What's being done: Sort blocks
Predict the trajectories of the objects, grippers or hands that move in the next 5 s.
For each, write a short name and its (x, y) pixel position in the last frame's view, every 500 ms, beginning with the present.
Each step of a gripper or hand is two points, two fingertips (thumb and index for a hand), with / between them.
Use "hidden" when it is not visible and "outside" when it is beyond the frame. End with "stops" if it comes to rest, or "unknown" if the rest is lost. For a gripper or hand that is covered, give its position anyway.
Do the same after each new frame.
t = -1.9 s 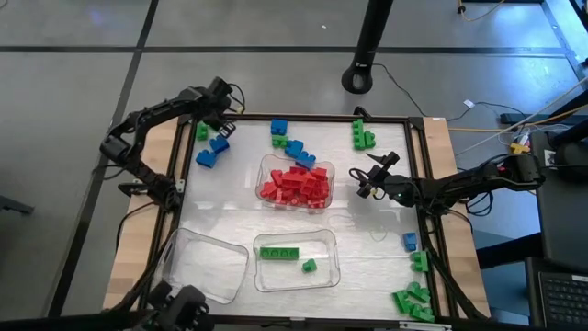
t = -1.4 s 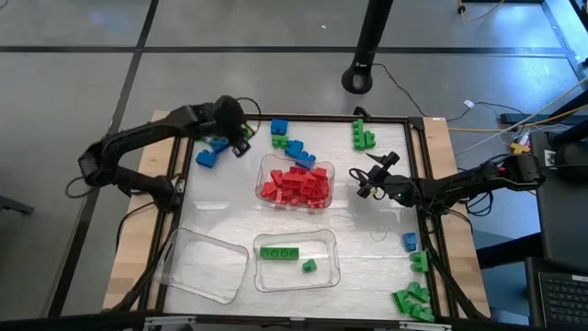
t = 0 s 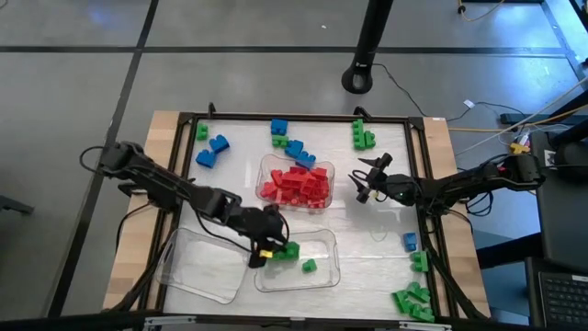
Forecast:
green block: (290, 250) (290, 267) (285, 276) stops
robot's left gripper: (288, 243)/(287, 248) (295, 246)/(294, 255) (280, 203)/(283, 215) (255, 129)/(263, 139) (212, 108)/(226, 114) (200, 122)/(213, 129) (201, 132)/(213, 139) (202, 135)/(212, 141) (200, 132)/(208, 139) (197, 128)/(199, 130) (199, 131)/(199, 131)

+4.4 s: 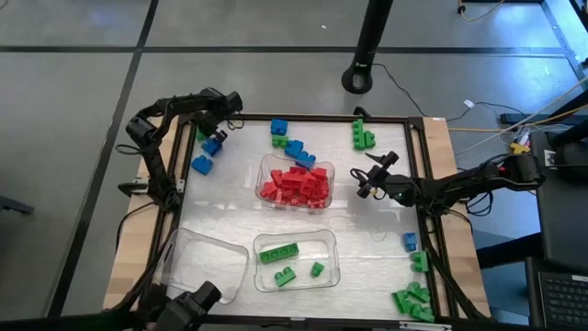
green block: (201, 132) (200, 131) (210, 136) (220, 142) (220, 142) (220, 142) (220, 142) (222, 143) hidden hidden (250, 141)
robot's left gripper: (196, 126)/(199, 130) (198, 131)/(198, 131) (210, 135)/(210, 136) (219, 136)/(219, 137) (220, 125)/(228, 131) (214, 133)/(228, 139) (216, 138)/(230, 143) (218, 141)/(231, 146) (223, 139)/(230, 143) (225, 133)/(231, 137) (251, 140)/(255, 146)

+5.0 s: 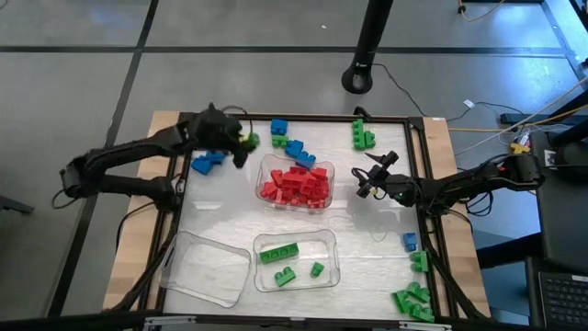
green block: (250, 141) (267, 181) (283, 221) (298, 254) (306, 257) stops
robot's left gripper: (251, 140)/(255, 146) (281, 197)/(279, 207) (296, 247)/(294, 257) (299, 251)/(297, 265) (300, 225)/(298, 241) (297, 148)/(300, 165) (279, 124)/(283, 138) (278, 128)/(279, 142) (280, 118)/(284, 132) (277, 124)/(280, 137) (283, 128)/(285, 142)
robot's right gripper: (353, 167)/(365, 153) (353, 167)/(365, 153) (351, 169)/(362, 155) (348, 172)/(359, 157) (348, 171)/(359, 157) (350, 169)/(361, 154) (362, 157)/(376, 145) stops

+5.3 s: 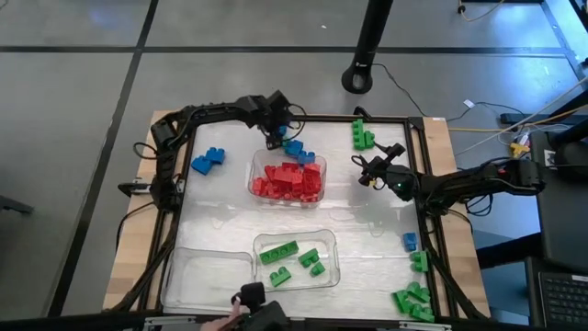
clear container of red blocks: (287, 177) (284, 177) (284, 177) (284, 177) (284, 177) (272, 180) (254, 185) (246, 188) stops
human hand: (240, 320)/(237, 300) (236, 321)/(233, 303) (232, 329)/(230, 321) outside outside outside outside outside outside (243, 329)/(241, 308) (241, 322)/(240, 297)
robot's left gripper: (276, 123)/(279, 136) (272, 126)/(273, 140) (278, 118)/(281, 133) (284, 156)/(286, 171) (267, 165)/(270, 180) (249, 176)/(252, 190) (218, 192)/(223, 207) (256, 163)/(261, 178) (283, 125)/(289, 138) (276, 127)/(280, 140) (275, 123)/(276, 137)
robot's right gripper: (361, 155)/(373, 142) (361, 155)/(373, 142) (361, 155)/(373, 142) (356, 160)/(367, 146) (352, 164)/(362, 149) stops

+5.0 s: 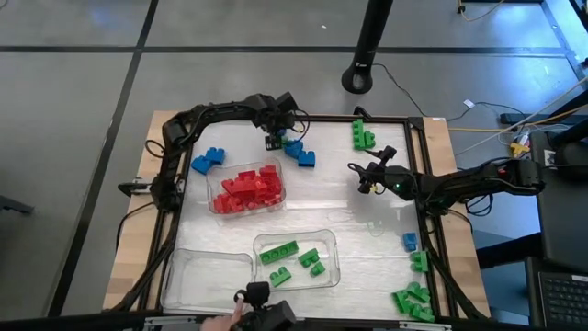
clear container of red blocks: (246, 188) (246, 188) (246, 188) (269, 192) stops
human hand: (241, 322)/(240, 297) outside outside (244, 329)/(243, 316) (245, 329)/(243, 319) (244, 329)/(243, 318) (238, 327)/(237, 306) (236, 324)/(235, 303) outside outside outside
robot's left gripper: (275, 123)/(276, 137) (286, 125)/(289, 140) (286, 138)/(290, 151) (282, 135)/(286, 148) (282, 135)/(286, 148) (284, 133)/(287, 146) (278, 124)/(280, 138) (274, 125)/(275, 139) (274, 117)/(279, 132) (269, 142)/(274, 157) (268, 152)/(273, 167)
robot's right gripper: (355, 165)/(364, 150) (355, 165)/(365, 151) (355, 166)/(365, 151) (356, 165)/(365, 151) (356, 165)/(365, 151) (356, 165)/(365, 151) (356, 165)/(365, 151) (356, 165)/(366, 151) (359, 162)/(368, 148) (352, 169)/(359, 153) (354, 140)/(362, 124)

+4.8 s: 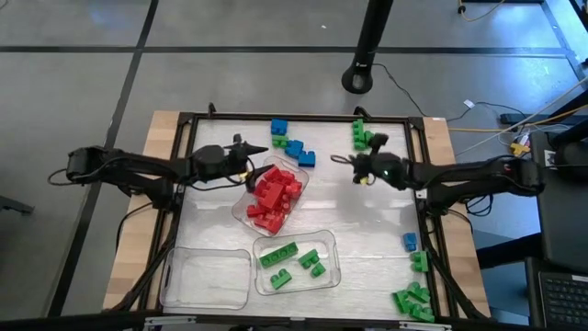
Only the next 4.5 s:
green block: (368, 140) (368, 140) (368, 140) (368, 140) (367, 140) (364, 138) (362, 137) (330, 187) (318, 241) (313, 252)
robot's right gripper: (349, 156)/(357, 140) (343, 142)/(349, 124) (369, 145)/(373, 129) (373, 153)/(375, 137) (369, 156)/(369, 142) (366, 147)/(366, 142) (369, 148)/(369, 142) (336, 194)/(334, 187) (325, 252)/(321, 245) (320, 264)/(314, 253)

